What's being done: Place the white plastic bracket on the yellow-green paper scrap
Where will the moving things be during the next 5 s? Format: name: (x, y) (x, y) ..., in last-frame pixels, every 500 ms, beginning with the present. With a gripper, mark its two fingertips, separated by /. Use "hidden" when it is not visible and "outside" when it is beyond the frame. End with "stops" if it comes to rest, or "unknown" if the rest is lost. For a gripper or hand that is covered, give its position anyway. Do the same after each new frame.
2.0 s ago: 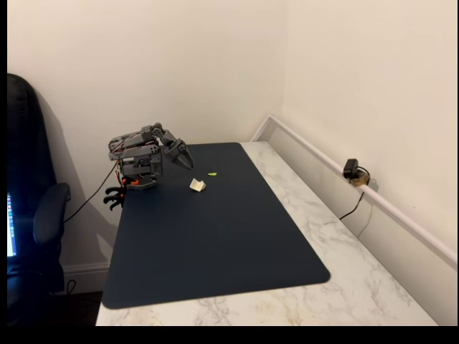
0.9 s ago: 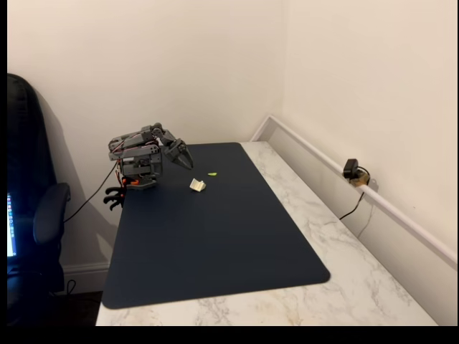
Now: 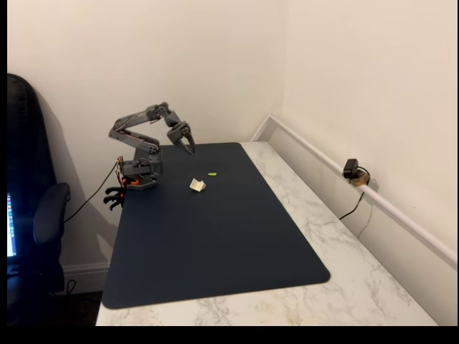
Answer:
white plastic bracket: (198, 186) (198, 186) (198, 186) (198, 186) (198, 186) (198, 186) (195, 186) (194, 186) (195, 183) (201, 170) (209, 161)
gray robot gripper: (192, 155)/(194, 153) (194, 157)/(196, 156) (193, 166)/(205, 164) (186, 176)/(209, 170) (184, 183)/(209, 176) (184, 188)/(208, 184) (189, 189)/(203, 188) (189, 189)/(201, 188) (189, 185)/(200, 184) (195, 172)/(204, 169) (204, 164)/(210, 160)

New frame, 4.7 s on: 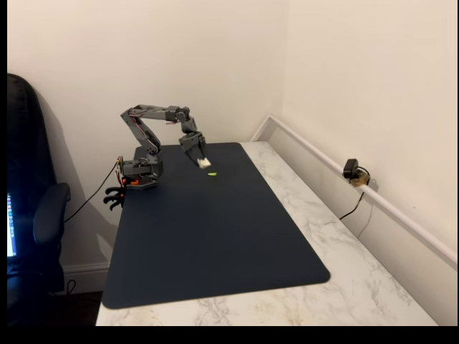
white plastic bracket: (204, 163) (212, 159) (216, 164) (219, 172) stops
gray robot gripper: (198, 166)/(206, 162) (207, 163)/(214, 158) (210, 166)/(217, 163) (211, 171)/(219, 169) (211, 158)/(215, 156) (204, 150)/(207, 147) (195, 159)/(197, 157) (192, 164)/(194, 162) (189, 169)/(191, 168) stops

